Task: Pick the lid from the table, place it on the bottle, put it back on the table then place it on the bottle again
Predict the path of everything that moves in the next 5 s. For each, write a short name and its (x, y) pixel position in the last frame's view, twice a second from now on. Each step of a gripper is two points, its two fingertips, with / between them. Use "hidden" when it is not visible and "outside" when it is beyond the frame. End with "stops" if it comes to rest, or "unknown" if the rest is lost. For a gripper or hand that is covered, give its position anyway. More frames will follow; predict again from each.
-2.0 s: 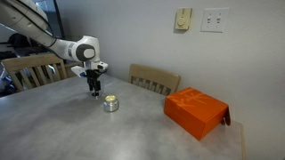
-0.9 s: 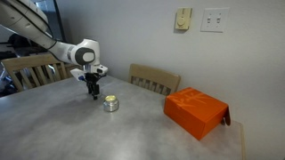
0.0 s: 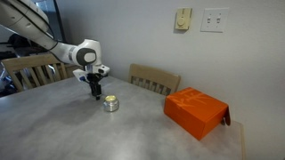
silver lid: (97, 95) (96, 94) (102, 91) (103, 92) (103, 95) (103, 97) (107, 97) (106, 97) (101, 98) (103, 98) (103, 96)
gripper: (98, 99)/(94, 93) (97, 97)/(94, 93) (102, 95)/(99, 92) (107, 92)/(104, 88) (105, 97)/(103, 93) (103, 100)/(101, 96) (107, 102)/(106, 97) (107, 99)/(106, 94) (97, 102)/(97, 96) (102, 105)/(101, 97) (102, 100)/(100, 93)

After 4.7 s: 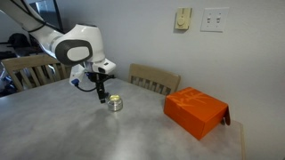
silver lid: (105, 96) (103, 96) (103, 93) (105, 90) (108, 90) (110, 94) (113, 95) (114, 94) stops
gripper: (103, 102)/(102, 95) (102, 100)/(100, 93) (101, 97)/(99, 90) (105, 93)/(104, 86) (104, 96)/(102, 89) (107, 99)/(106, 93) (111, 100)/(110, 94) (113, 97)/(112, 90) (114, 98)/(113, 92) (114, 99)/(113, 93) (113, 100)/(112, 94)

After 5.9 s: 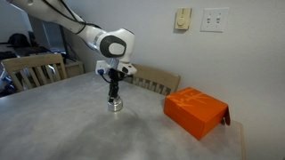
gripper: (111, 102)/(110, 96) (113, 102)/(112, 96) (115, 101)/(114, 95) (116, 99)/(115, 91) (117, 99)/(117, 91) (116, 99)/(116, 91) (116, 101)/(116, 92) stops

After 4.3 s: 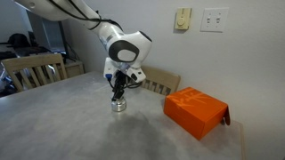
gripper: (114, 101)/(114, 93) (115, 102)/(115, 93) (115, 102)/(115, 94) (115, 100)/(115, 92) (115, 102)/(115, 94) (116, 102)/(116, 94) (117, 101)/(116, 93) (116, 102)/(115, 95) (115, 102)/(115, 94) (112, 100)/(111, 93) (105, 97)/(103, 91)

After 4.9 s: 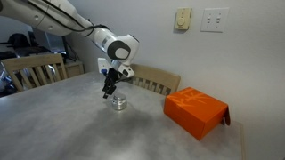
gripper: (105, 98)/(104, 91) (112, 90)/(111, 87) (131, 87)/(131, 87) (135, 90)/(135, 90) (131, 93)/(131, 92) (129, 94)/(129, 94) (128, 94)/(128, 94) (128, 95)/(128, 95) (129, 96)/(129, 96) (128, 98)/(128, 98) (127, 99)/(127, 99)

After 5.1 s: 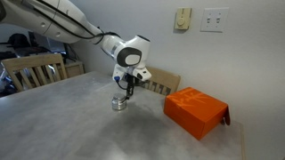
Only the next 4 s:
gripper: (127, 99)/(127, 99) (126, 100)/(126, 100) (125, 98)/(125, 98) (125, 96)/(125, 96) (130, 82)/(130, 82) (125, 78)/(125, 75) (126, 78)/(126, 75) (133, 76)/(134, 69) (133, 74)/(135, 68)

